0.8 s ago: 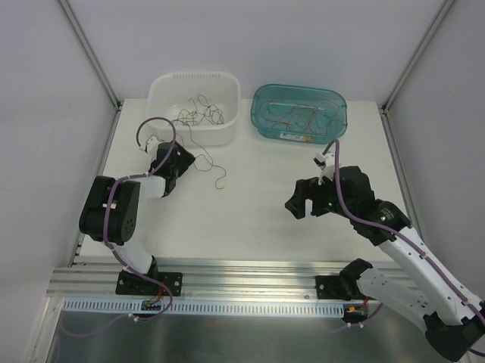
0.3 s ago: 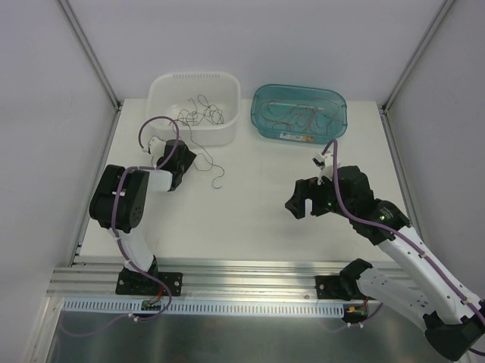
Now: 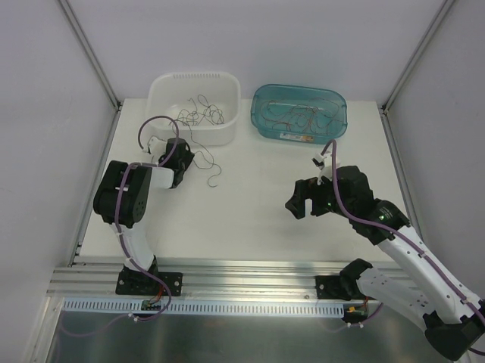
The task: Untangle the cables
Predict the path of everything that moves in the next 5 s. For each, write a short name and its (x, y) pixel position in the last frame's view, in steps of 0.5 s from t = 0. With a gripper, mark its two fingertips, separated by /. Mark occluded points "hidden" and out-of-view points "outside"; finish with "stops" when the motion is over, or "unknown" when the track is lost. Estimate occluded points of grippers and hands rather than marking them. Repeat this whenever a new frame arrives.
thin dark cable: (190, 147) (185, 149) (184, 119) (184, 79) (191, 98) (195, 108) (198, 108) stops
thin dark cable with hooked end: (197, 161) (196, 161) (186, 158) (175, 155) (179, 155) (181, 157) (184, 159) (186, 160) (183, 114) (194, 77) (193, 99)
robot's left gripper: (186, 159)/(190, 153) (185, 159)/(186, 159) (174, 124)/(175, 124) (181, 41)/(182, 40) (190, 82)/(202, 80) (163, 131)/(185, 125) (156, 146)/(175, 145) (170, 142)/(170, 142) (168, 80)/(168, 80) (168, 35)/(168, 35) (169, 89)/(189, 80)

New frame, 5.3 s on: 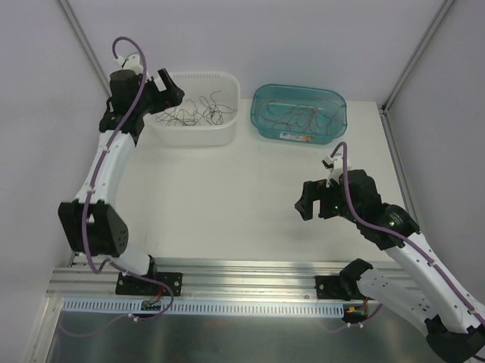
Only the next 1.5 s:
robot's left gripper: (159, 99)/(183, 92) (121, 163)/(152, 160) (107, 211)/(138, 204) (106, 215)/(136, 205)
robot's right gripper: (297, 205)/(322, 198) (335, 194)/(367, 191) (374, 211)/(407, 217) (380, 215)/(412, 224)

